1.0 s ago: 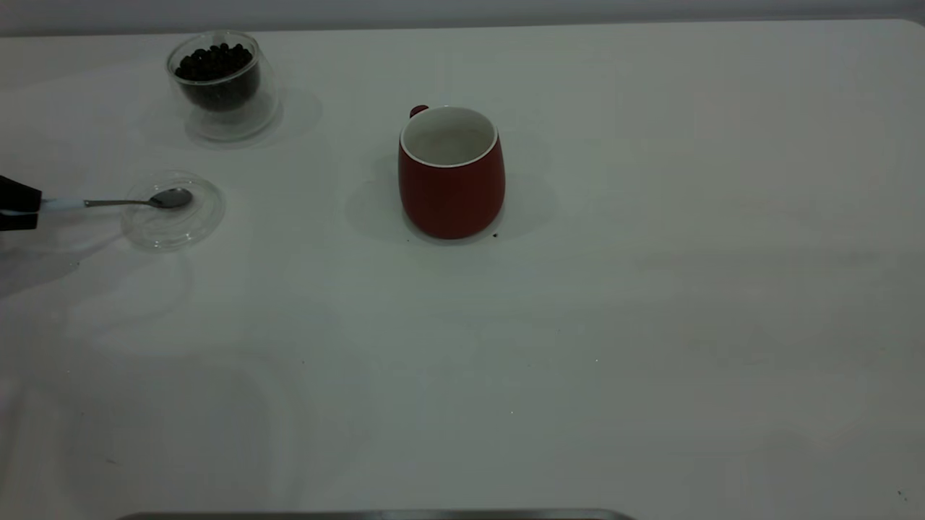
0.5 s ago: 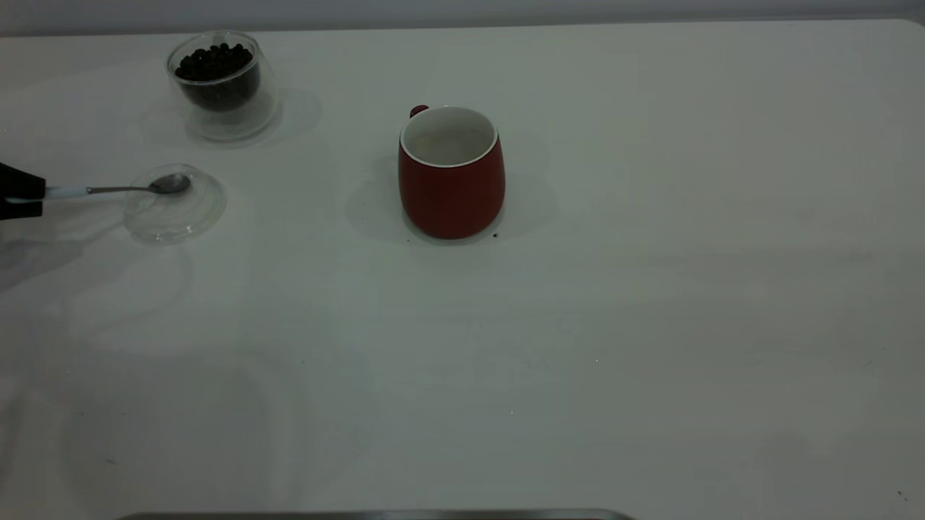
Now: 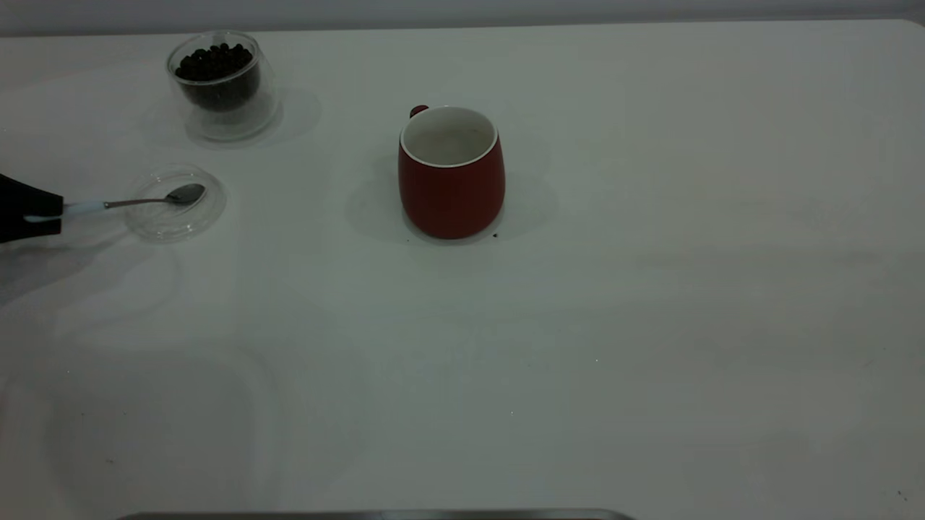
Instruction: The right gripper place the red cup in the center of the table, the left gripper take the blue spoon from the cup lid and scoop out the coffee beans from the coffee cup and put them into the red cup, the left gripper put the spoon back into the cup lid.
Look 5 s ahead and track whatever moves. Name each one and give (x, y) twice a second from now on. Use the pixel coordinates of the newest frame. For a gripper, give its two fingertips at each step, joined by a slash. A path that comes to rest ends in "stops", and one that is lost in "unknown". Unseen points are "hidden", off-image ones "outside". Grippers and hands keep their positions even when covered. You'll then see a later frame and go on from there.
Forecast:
robot's left gripper: (54, 223)/(54, 210) (54, 235)/(57, 206) (55, 222)/(57, 190) (55, 211)/(55, 166) (52, 207)/(53, 162) (46, 210)/(48, 166) (1, 213)/(0, 168) outside outside outside outside

